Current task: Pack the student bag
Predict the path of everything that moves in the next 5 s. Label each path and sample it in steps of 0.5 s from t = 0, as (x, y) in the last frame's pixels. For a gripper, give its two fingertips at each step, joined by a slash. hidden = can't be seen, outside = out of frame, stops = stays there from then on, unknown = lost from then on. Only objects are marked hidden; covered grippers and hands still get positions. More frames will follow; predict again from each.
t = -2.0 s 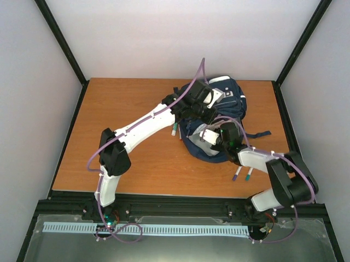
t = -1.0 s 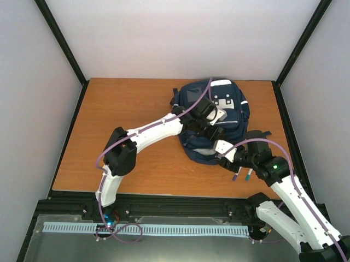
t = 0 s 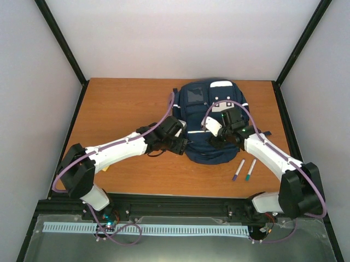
robot's left gripper: (173, 141)/(186, 146) (174, 143)/(186, 146) (171, 142)/(183, 144) (170, 143)/(181, 145) (175, 141)/(184, 142) (175, 139)/(186, 140) (175, 143)/(185, 147) (185, 143)/(190, 146) (185, 146)/(186, 146) (184, 147)/(184, 147) (183, 150)/(184, 150)
robot's right gripper: (206, 141)/(213, 129) (202, 139)/(206, 129) (197, 146)/(202, 130) (202, 136)/(203, 132) (203, 127)/(203, 126) (203, 126)/(204, 126) (203, 127)/(203, 126) (203, 127)/(204, 126) (204, 128)/(204, 127) (203, 128)/(204, 127) (202, 133)/(203, 132)

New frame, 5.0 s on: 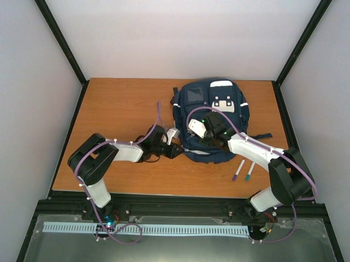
robot's left gripper: (183, 151)/(184, 151) (184, 154)/(186, 155) (182, 156)/(183, 156) (185, 159)/(185, 159) (198, 167)/(198, 167) (203, 162)/(204, 164) (180, 138)/(188, 140) (177, 139)/(185, 137) (184, 141)/(186, 141) stops
robot's right gripper: (202, 133)/(203, 132) (202, 134)/(203, 133) (202, 134)/(203, 133) (202, 135)/(203, 134) (203, 134)/(204, 133) (212, 130)/(219, 122) (213, 140)/(220, 131) (210, 157)/(216, 148) (211, 155)/(216, 147) (211, 147)/(216, 139) (214, 144)/(221, 135)

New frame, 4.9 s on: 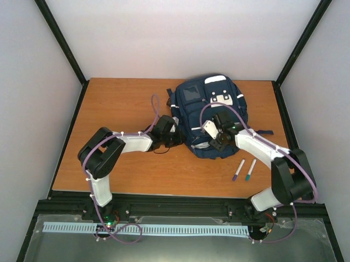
robot's left gripper: (186, 139)/(186, 139) (187, 140)/(187, 140) (187, 140)/(187, 140) (187, 139)/(187, 139) (187, 139)/(187, 139) (186, 139)/(186, 139) (187, 139)/(187, 139) (187, 139)/(187, 139) (185, 138)/(185, 138) (186, 137)/(186, 137) (182, 141)/(194, 139)
robot's right gripper: (214, 144)/(220, 136) (203, 152)/(209, 144) (192, 153)/(197, 146) (193, 155)/(197, 150) (197, 150)/(197, 150) (203, 153)/(203, 153) (214, 152)/(214, 151) (232, 153)/(233, 153) (235, 152)/(235, 152) (246, 150)/(246, 150) (237, 154)/(237, 154)

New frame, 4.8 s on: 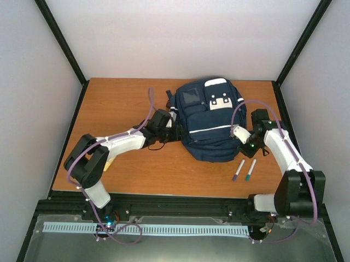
robot's left gripper: (176, 137)/(188, 135) (191, 151)/(203, 148) (197, 153)/(206, 150) (203, 157)/(214, 152) (208, 158)/(217, 153) (212, 157)/(212, 157) (213, 156)/(213, 156) (212, 156)/(212, 156) (211, 156)/(211, 156) (211, 146)/(217, 146) (187, 115)/(207, 121)
robot's right gripper: (242, 152)/(242, 151) (232, 157)/(232, 156) (231, 157)/(232, 157) (231, 158)/(231, 157) (231, 158)/(231, 157) (234, 158)/(234, 157) (245, 153)/(245, 152) (249, 141)/(250, 141) (248, 132)/(249, 131) (248, 120)/(265, 111) (244, 116)/(264, 103)

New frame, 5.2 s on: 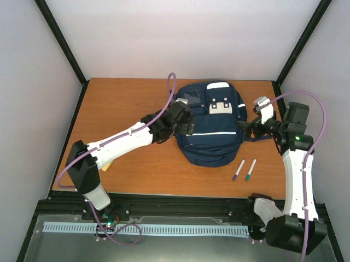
white marker with red cap: hidden hidden hidden hidden hidden (178, 131) (176, 131) (169, 134) (161, 136) (159, 136) (158, 136)
robot's left gripper: (170, 118)/(191, 122) (148, 122)/(169, 124) (132, 120)/(152, 113) (148, 127)/(161, 124) (161, 124)/(174, 122) (169, 125)/(180, 125) (167, 127)/(177, 128) (158, 133)/(165, 134) (154, 134)/(162, 135) (150, 128)/(159, 127) (151, 124)/(156, 124)
robot's right gripper: (236, 123)/(253, 110) (219, 119)/(232, 107) (225, 118)/(243, 106) (227, 124)/(242, 115) (226, 124)/(241, 115) (226, 125)/(240, 116) (226, 125)/(239, 117) (225, 125)/(238, 117) (223, 129)/(234, 122) stops

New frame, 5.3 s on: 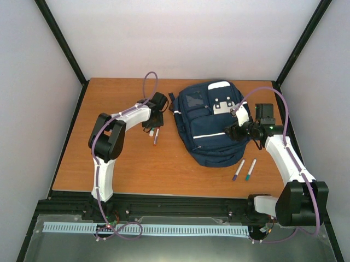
navy blue backpack: (213, 123) (213, 123) (213, 123) (213, 123) (213, 123) (213, 123) (208, 121) (205, 119) stops
white and green glue stick: (152, 130) (160, 131) (168, 132) (173, 133) (176, 133) (177, 135) (182, 137) (190, 135) (194, 123) hidden hidden
robot's left gripper: (150, 125)/(154, 124) (146, 132)/(149, 132) (162, 132)/(165, 131) (175, 131)/(177, 131) (177, 132)/(179, 132) (177, 135)/(180, 135) (180, 136)/(183, 135) (190, 136)/(192, 135) (195, 120)/(197, 118) (194, 119)/(197, 113) (191, 124)/(198, 117)
robot's right gripper: (223, 130)/(233, 123) (224, 130)/(230, 123) (224, 143)/(227, 134) (219, 143)/(219, 132) (218, 148)/(217, 137) (219, 143)/(219, 141) (205, 121)/(205, 120) (200, 112)/(200, 112) stops

